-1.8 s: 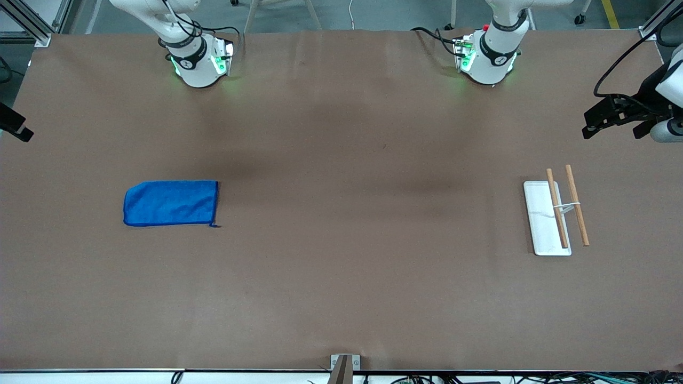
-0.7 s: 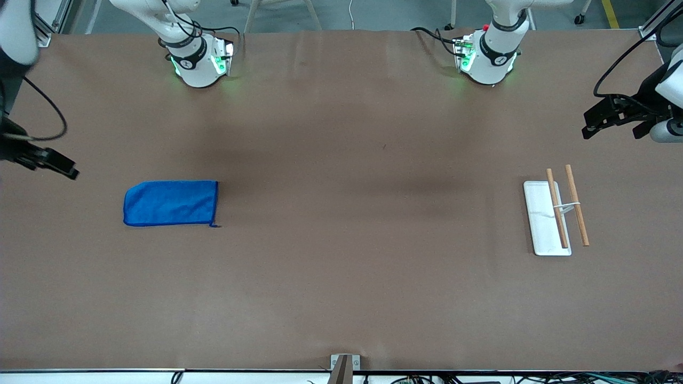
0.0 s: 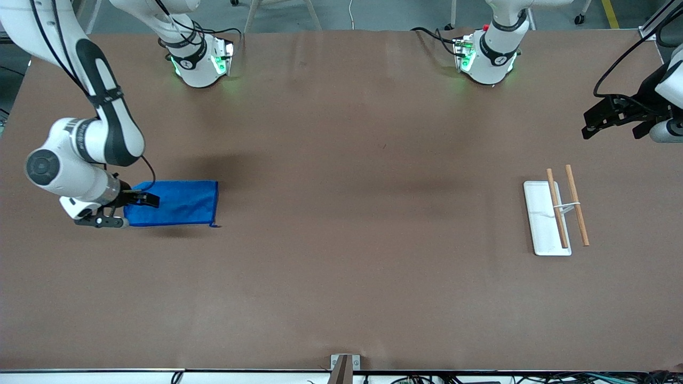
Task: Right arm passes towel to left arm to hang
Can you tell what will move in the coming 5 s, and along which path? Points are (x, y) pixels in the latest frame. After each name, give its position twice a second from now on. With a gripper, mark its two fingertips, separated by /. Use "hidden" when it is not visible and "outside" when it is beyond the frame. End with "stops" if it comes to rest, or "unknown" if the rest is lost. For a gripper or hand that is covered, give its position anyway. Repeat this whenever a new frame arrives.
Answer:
blue towel: (172, 203) (172, 203) (172, 203) (177, 201) (187, 199) (176, 195) (251, 177) (342, 157) (396, 122) (411, 106) (416, 105)
robot's left gripper: (586, 137)/(633, 136) (586, 137)/(633, 136) (586, 137)/(632, 137) (585, 137)/(632, 137) (585, 137)/(632, 137) (584, 138)/(631, 137) (579, 137)/(625, 137) (525, 132)/(561, 138) (465, 126)/(492, 139) (446, 119)/(462, 132) (435, 112)/(440, 128)
robot's right gripper: (126, 202)/(154, 204) (142, 207)/(168, 209) (150, 205)/(172, 206) (162, 206)/(166, 207) (171, 198)/(172, 198) (161, 193)/(162, 193) (235, 181)/(236, 180) (334, 150)/(334, 150) (396, 114)/(397, 114) (415, 96)/(415, 96) (420, 97)/(420, 97)

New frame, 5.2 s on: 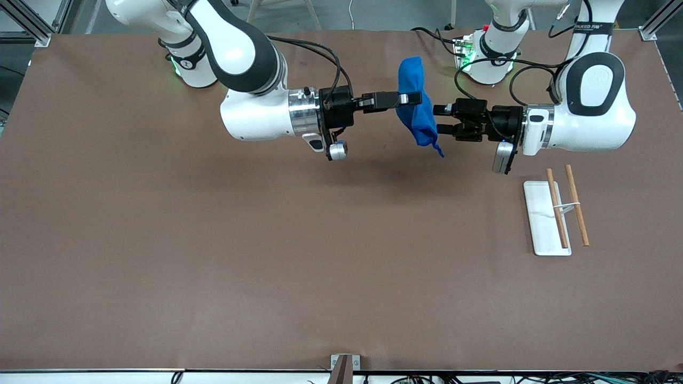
blue towel: (417, 105) (418, 106) (418, 103) (418, 104) (418, 106) (418, 108) (417, 111) (416, 113) (410, 134) (416, 152) (437, 163)
robot's left gripper: (433, 111)/(435, 129) (429, 117)/(424, 137) (422, 122)/(416, 142) (417, 120)/(411, 140) (415, 116)/(409, 136) (418, 116)/(409, 137) (411, 124)/(408, 132) (410, 128)/(410, 129) (412, 131)/(412, 132) (422, 136)/(421, 137) (451, 143)/(451, 143)
robot's right gripper: (420, 97)/(421, 97) (423, 98)/(423, 98) (428, 90)/(429, 90) (429, 91)/(429, 91) (430, 95)/(431, 95) (430, 100)/(431, 100) (430, 101)/(431, 101) (429, 104)/(430, 104) (407, 127)/(410, 127) (315, 182)/(336, 183) (171, 211)/(203, 218)

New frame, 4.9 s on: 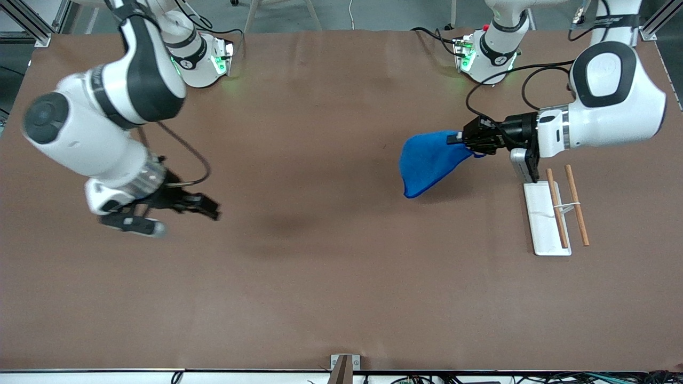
blue towel: (430, 161) (490, 179) (521, 188) (551, 197) (572, 203) (575, 202) (567, 204) (560, 205) (554, 206) stops
robot's left gripper: (446, 142)/(446, 142) (494, 155)/(495, 155) (544, 167)/(545, 167) (587, 175)/(588, 175) (612, 186)/(613, 186) (620, 190)/(621, 190) (617, 197)/(622, 198) (630, 206)/(662, 213) (612, 192)/(652, 199) (584, 153)/(626, 159) (569, 136)/(615, 138)
robot's right gripper: (189, 210)/(220, 216) (64, 190)/(100, 201) (3, 146)/(45, 157) (5, 136)/(48, 145) (11, 132)/(55, 140) outside/(44, 138) stops

